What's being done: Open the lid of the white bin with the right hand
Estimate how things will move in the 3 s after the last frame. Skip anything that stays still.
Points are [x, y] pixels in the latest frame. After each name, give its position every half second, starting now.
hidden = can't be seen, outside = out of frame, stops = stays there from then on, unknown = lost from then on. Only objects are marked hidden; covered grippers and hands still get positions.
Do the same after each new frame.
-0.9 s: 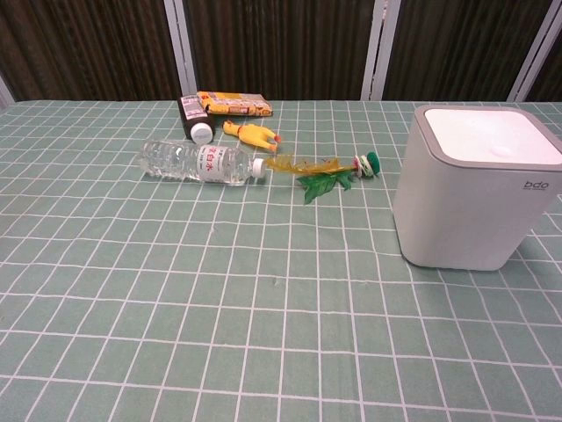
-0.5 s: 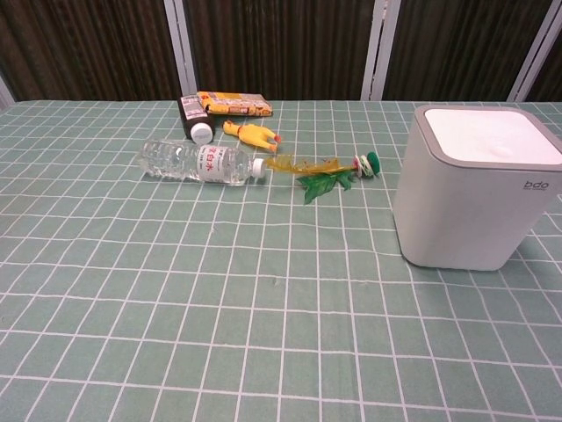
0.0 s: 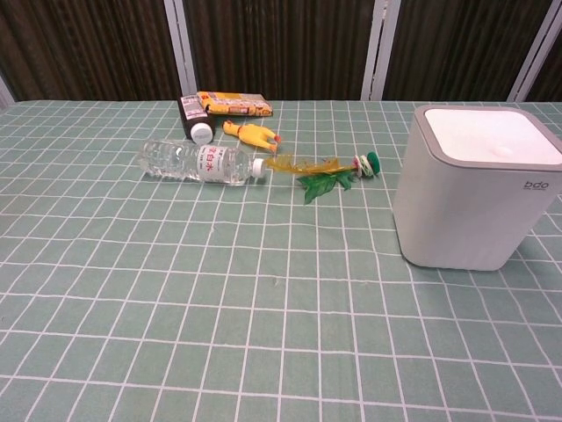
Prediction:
white bin lid: [492, 135] [492, 135] [492, 135] [492, 136] [491, 134] [485, 103] [482, 84]

